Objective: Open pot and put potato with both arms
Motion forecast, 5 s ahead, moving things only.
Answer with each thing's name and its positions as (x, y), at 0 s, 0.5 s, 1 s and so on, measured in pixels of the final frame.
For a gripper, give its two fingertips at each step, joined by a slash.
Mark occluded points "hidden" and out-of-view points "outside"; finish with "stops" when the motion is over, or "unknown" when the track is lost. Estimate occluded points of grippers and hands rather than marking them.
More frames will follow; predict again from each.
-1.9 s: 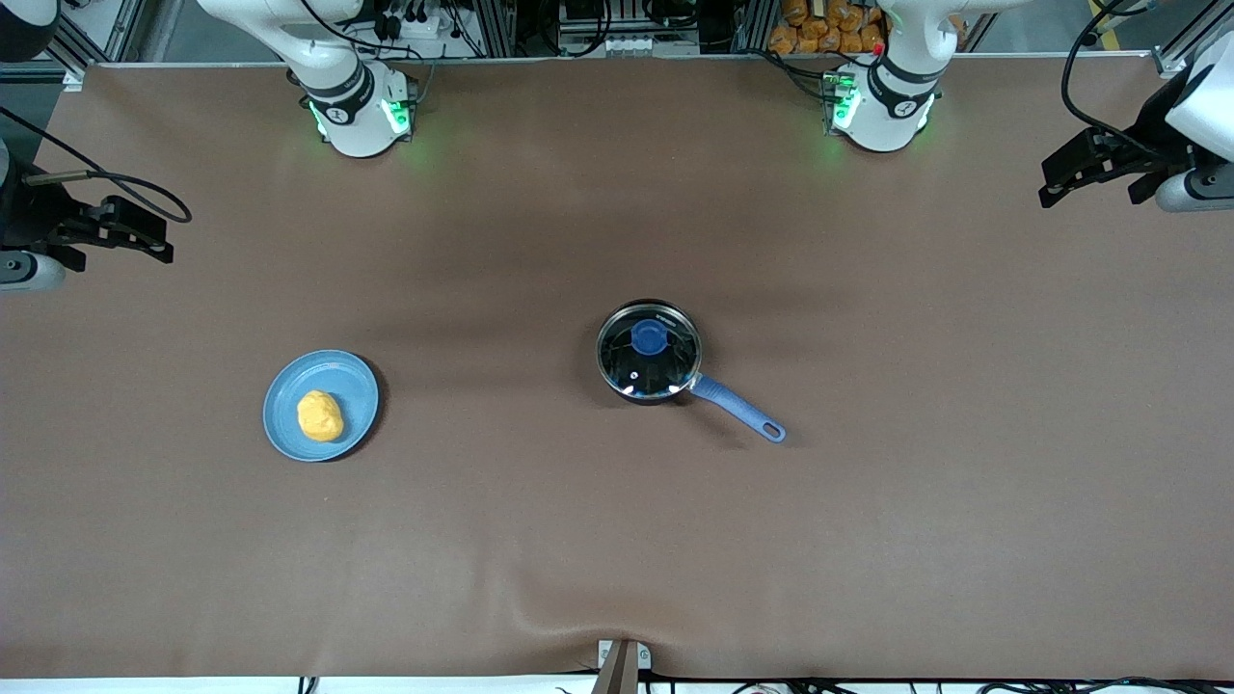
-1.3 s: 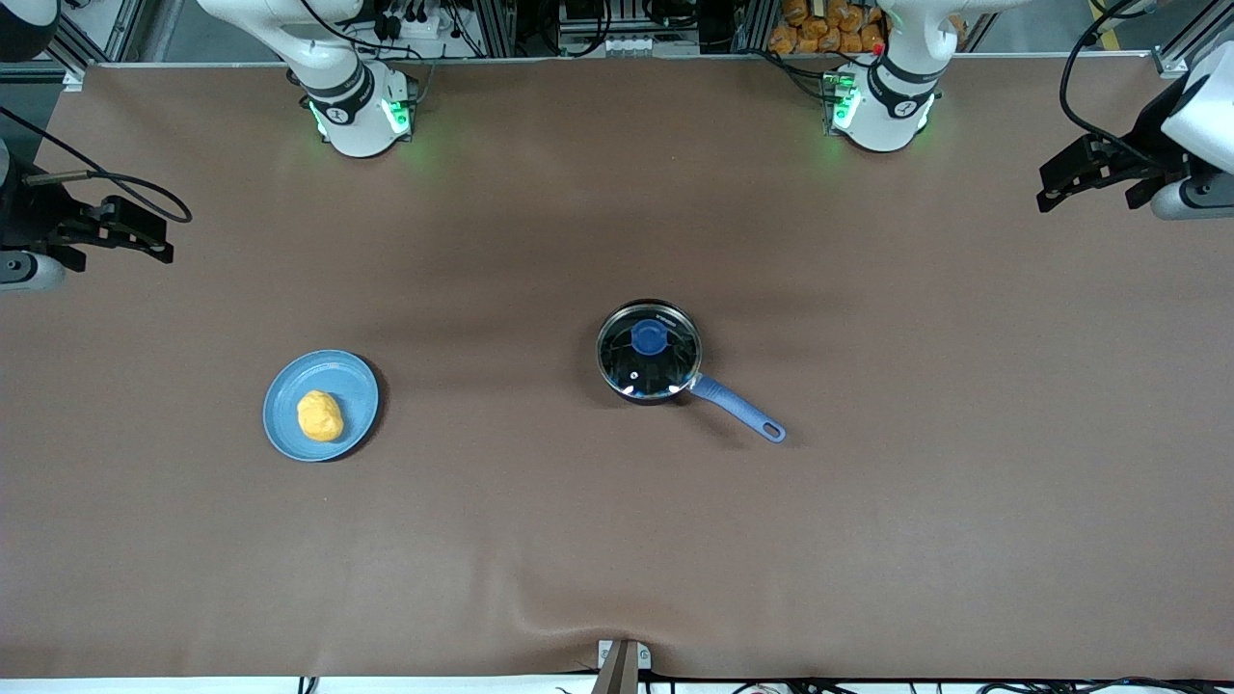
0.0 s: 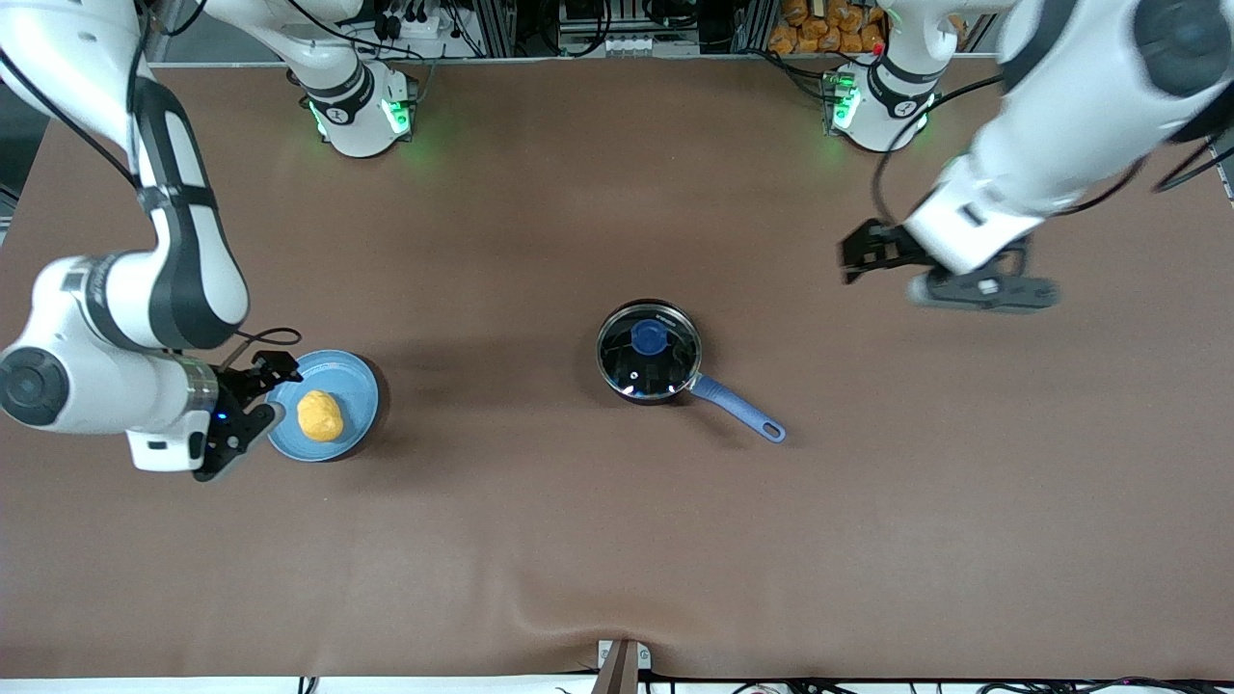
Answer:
yellow potato: (320, 414) (320, 414) (320, 414) (320, 414) (321, 419) (325, 427) (357, 424) (418, 402) (478, 381) (540, 364) (603, 350)
glass lid with blue knob: (648, 349) (648, 349) (648, 349) (648, 349) (648, 349) (648, 349) (657, 350) (677, 351) (697, 352) (767, 367) (864, 389)
robot's left gripper: (848, 277)/(920, 283) (724, 300)/(791, 303) (663, 320)/(725, 317) (646, 339)/(703, 330) (630, 339)/(685, 331) (626, 338)/(680, 331) (624, 338)/(676, 332) (631, 340)/(666, 336) (644, 339)/(681, 333) (814, 369)/(855, 361) (933, 391)/(969, 387)
robot's right gripper: (253, 419)/(296, 378) (295, 441)/(326, 397) (301, 440)/(331, 398) (303, 436)/(332, 396) (310, 429)/(330, 401) (308, 438)/(329, 410) (337, 434)/(363, 407) (402, 407)/(434, 387) (476, 374)/(511, 358) (526, 362)/(561, 348) (603, 338)/(637, 322)

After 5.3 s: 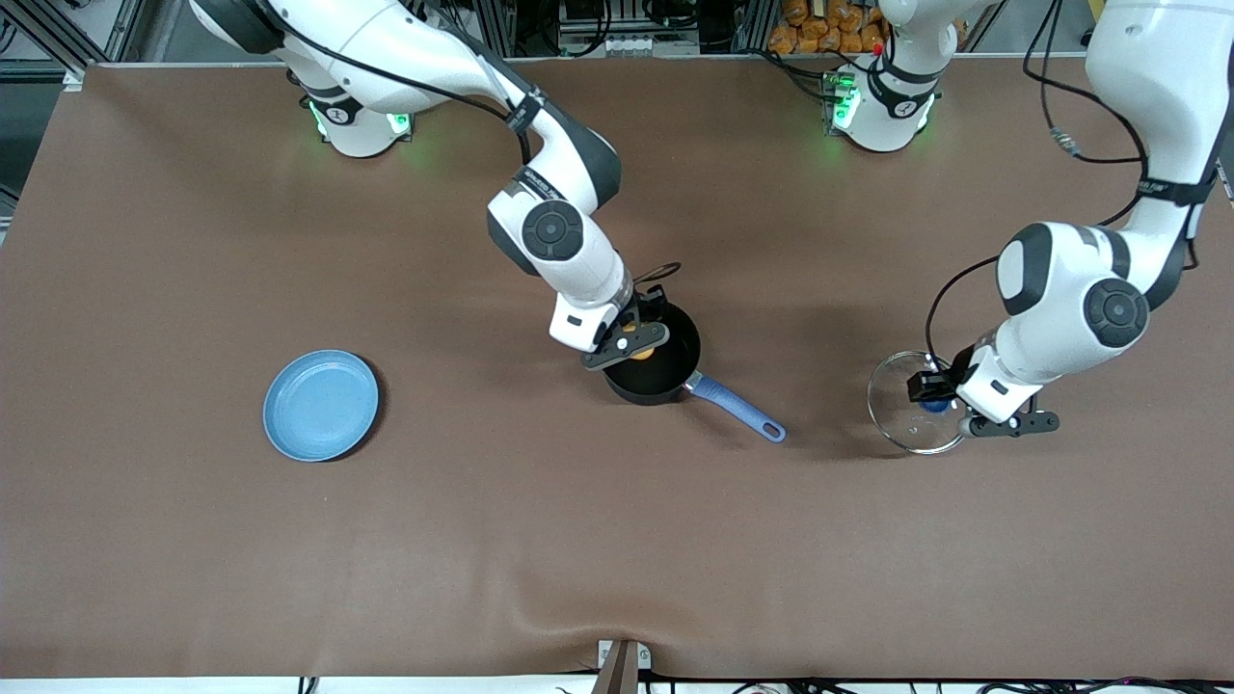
robot's left gripper: (914, 397)/(947, 395) (909, 403)/(940, 402) (914, 412)/(964, 413) (959, 402)/(1022, 404) (1039, 327)/(1119, 325) (1051, 271)/(1139, 269) (1065, 231)/(1150, 228) (1056, 222)/(1142, 220) (1058, 219)/(1144, 217) (1059, 218)/(1145, 215) (1068, 212)/(1155, 209)
robot's right gripper: (619, 339)/(653, 325) (632, 342)/(665, 328) (638, 344)/(671, 332) (639, 345)/(672, 333) (634, 351)/(673, 338) (618, 366)/(668, 351) (491, 400)/(550, 389) (231, 405)/(300, 395) (107, 334)/(183, 329) (80, 286)/(160, 284) (82, 285)/(161, 283)

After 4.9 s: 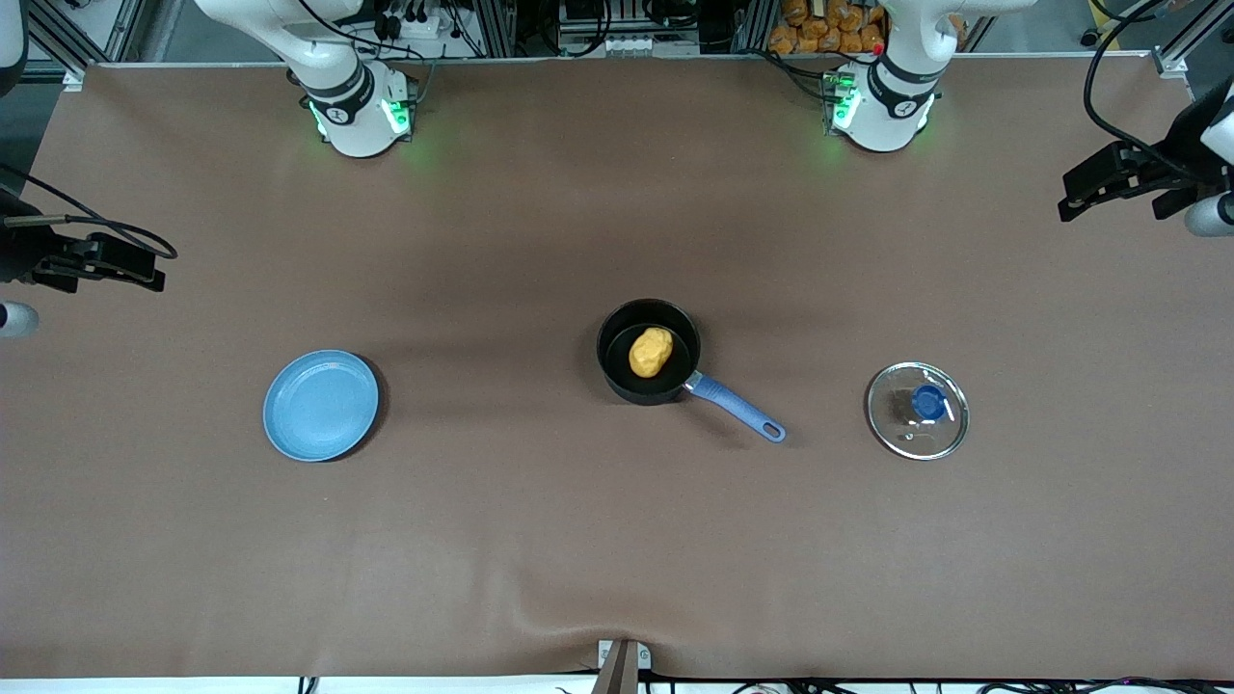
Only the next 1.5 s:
robot's left gripper: (1064, 215)/(1151, 212) (1069, 213)/(1156, 209) (1066, 214)/(1151, 210) (1040, 208)/(1126, 207)

